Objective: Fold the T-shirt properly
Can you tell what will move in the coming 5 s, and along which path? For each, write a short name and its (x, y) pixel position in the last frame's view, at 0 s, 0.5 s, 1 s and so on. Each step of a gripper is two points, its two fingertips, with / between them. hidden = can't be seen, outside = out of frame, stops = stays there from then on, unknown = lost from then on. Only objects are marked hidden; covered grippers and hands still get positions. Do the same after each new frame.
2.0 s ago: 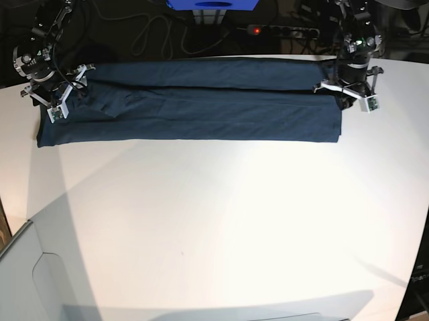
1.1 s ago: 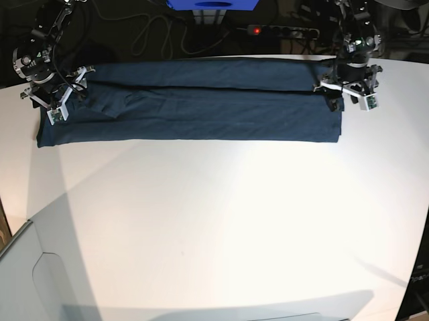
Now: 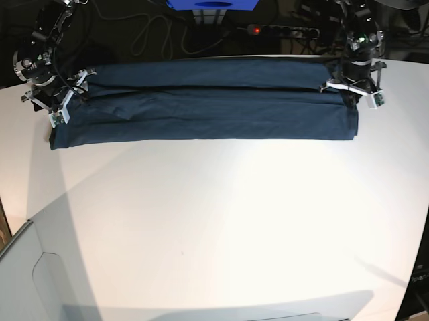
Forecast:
dark blue T-shirt: (205, 100) (212, 105) (180, 106) (170, 105) (168, 105) (166, 105) stops
robot's left gripper: (360, 104)/(359, 105) (362, 116)/(361, 116) (258, 124)/(256, 124) (212, 117)/(209, 116) (202, 121)/(200, 120) (196, 121)/(190, 119) (196, 121)/(190, 120) (204, 126)/(183, 120) (263, 141)/(241, 137) (334, 142)/(314, 144) (330, 130)/(311, 132)
robot's right gripper: (78, 106)/(56, 112) (96, 108)/(74, 116) (97, 108)/(76, 116) (97, 108)/(76, 116) (97, 108)/(76, 116) (97, 108)/(76, 116) (97, 108)/(76, 116) (97, 108)/(76, 116) (91, 118)/(69, 127) (75, 113)/(50, 118) (80, 117)/(57, 119)

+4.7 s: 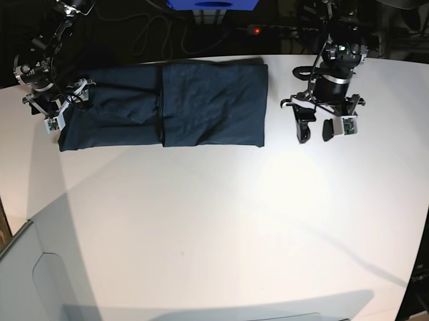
dark blue T-shirt: (166, 105) (166, 110) (163, 107) (169, 106) (183, 107) (206, 107) (211, 105) stops
robot's left gripper: (334, 141)/(313, 143) (329, 125)/(310, 127) (326, 123)/(307, 126) (297, 115)/(278, 116) (293, 117)/(274, 118) (294, 116)/(274, 117) (294, 115)/(275, 116) (303, 116)/(283, 117) (303, 115)/(283, 117) (351, 107)/(333, 113) (375, 102)/(359, 109)
robot's right gripper: (80, 112)/(55, 116) (79, 123)/(63, 124) (74, 124)/(71, 124) (71, 129)/(68, 130) (140, 134)/(137, 136) (217, 120)/(215, 123) (238, 119)/(236, 122) (229, 122)/(227, 125) (224, 120)/(223, 123) (234, 116)/(217, 141) (196, 141)/(195, 142)

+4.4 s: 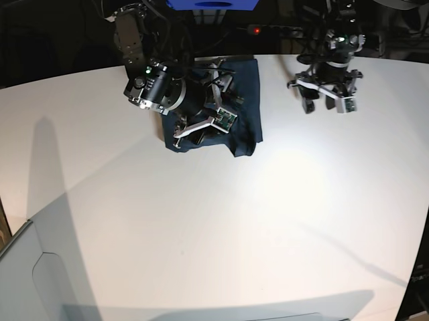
dark blue T-shirt: (210, 106) (210, 105) (210, 105) (210, 105) (211, 104) (210, 104) (211, 104) (225, 94) (220, 98) (215, 103) (212, 106)
robot's left gripper: (338, 110)/(319, 114) (375, 103)/(358, 110) (376, 103)/(359, 110) (379, 108)/(361, 115) (378, 107)/(361, 115) (379, 107)/(361, 115) (384, 106)/(367, 114) (387, 104)/(371, 112) (385, 100)/(368, 108) (349, 90)/(329, 94) (295, 78)/(275, 78)
robot's right gripper: (233, 112)/(217, 137) (204, 136)/(201, 141) (194, 123)/(193, 124) (222, 108)/(222, 109) (191, 113)/(190, 114) (231, 85)/(230, 86) (203, 93)/(203, 94) (249, 75)/(249, 76) (201, 112)/(200, 112) (193, 149)/(193, 149) (193, 149)/(193, 150)

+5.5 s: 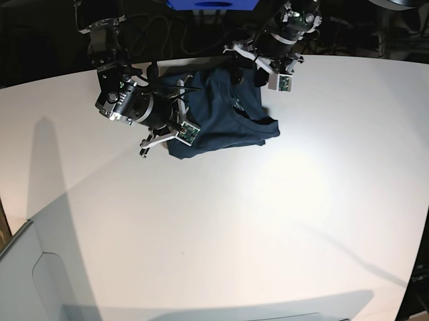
dark blue T-shirt: (212, 106) (212, 106) (212, 106) (214, 106) (217, 105) (217, 105) (217, 106) (213, 110) (204, 119) (193, 127) (182, 129)
robot's left gripper: (265, 84)/(245, 82) (259, 81)/(247, 80) (247, 80)/(246, 80) (272, 83)/(271, 83) (273, 77)/(272, 77) (287, 79)/(262, 77) (281, 100)/(258, 101) (275, 99)/(254, 102) (256, 111)/(253, 111) (231, 156)/(228, 155) (183, 170)/(183, 166)
robot's right gripper: (190, 137)/(190, 138) (190, 136)/(190, 137) (190, 137)/(190, 137) (190, 137)/(190, 138) (190, 137)/(190, 138) (190, 137)/(190, 138) (175, 136)/(174, 137) (160, 133)/(159, 134) (118, 147)/(117, 147) (65, 126)/(65, 126) (56, 111)/(55, 111)

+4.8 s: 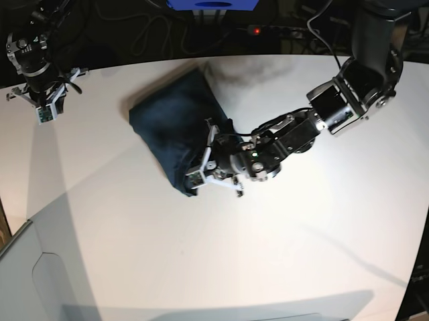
dark blue T-shirt: (184, 128) (178, 129) (174, 129) stops
robot's left gripper: (207, 171)/(205, 167) (171, 171)/(171, 167) (175, 207)/(174, 186) (245, 245)/(233, 225) (379, 182)/(360, 179) (380, 133)/(361, 130) (387, 76)/(384, 77) (369, 16)/(369, 16) (302, 4)/(302, 4) (276, 9)/(276, 9) (278, 8)/(277, 8)
robot's right gripper: (52, 116)/(52, 116) (57, 109)/(56, 109) (58, 109)/(57, 109) (91, 113)/(90, 113) (149, 114)/(148, 115) (148, 108)/(147, 109) (104, 82)/(104, 83) (117, 24)/(116, 25) (144, 23)/(143, 24) (152, 17)/(151, 17) (149, 17)/(148, 17)

